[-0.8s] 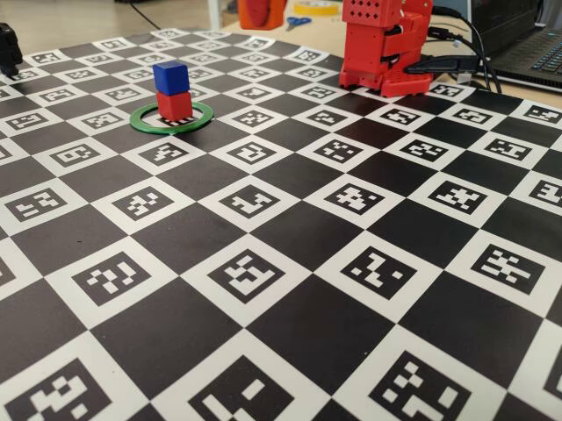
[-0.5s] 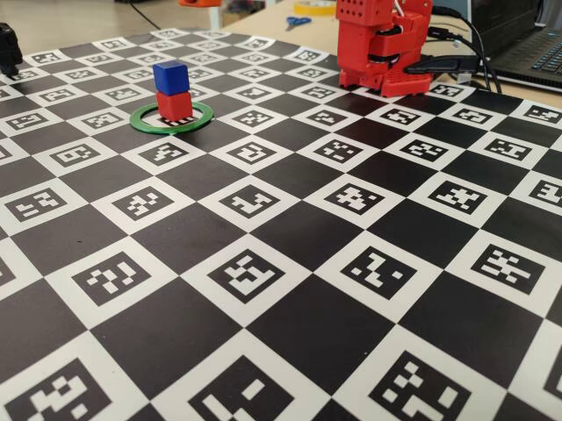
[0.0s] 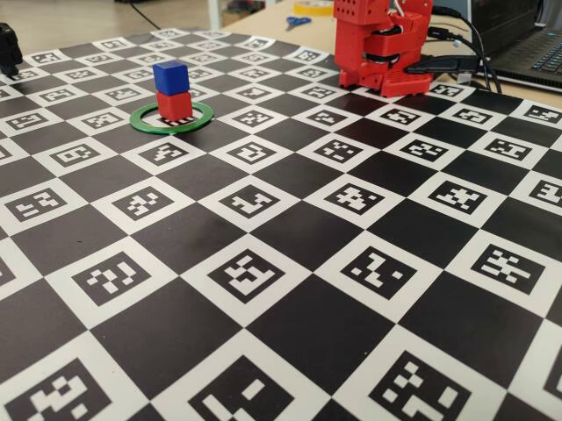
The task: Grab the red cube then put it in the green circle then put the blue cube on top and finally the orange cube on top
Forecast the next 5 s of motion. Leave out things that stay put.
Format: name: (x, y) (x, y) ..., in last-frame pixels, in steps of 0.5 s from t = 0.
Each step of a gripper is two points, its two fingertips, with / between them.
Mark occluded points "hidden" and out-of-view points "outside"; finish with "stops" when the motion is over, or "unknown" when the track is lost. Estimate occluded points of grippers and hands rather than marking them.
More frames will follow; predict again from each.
orange cube: hidden (162, 5) (164, 25) (166, 44) (168, 49) stops
red robot gripper: outside (143, 16)/(180, 12) (146, 36)/(182, 31) (148, 57)/(184, 50) (149, 62)/(185, 55) (141, 66)/(187, 57) (121, 61)/(188, 57) outside outside outside (290, 43)/(287, 40)

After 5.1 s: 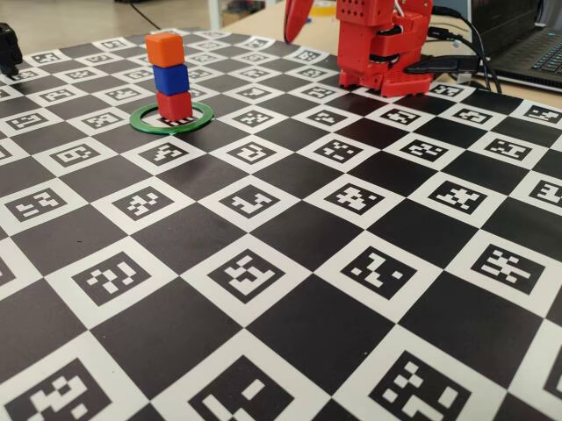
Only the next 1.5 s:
red robot gripper: (290, 43)/(287, 40) (306, 106)/(302, 104) (302, 104)/(298, 103) (299, 103)/(295, 101)

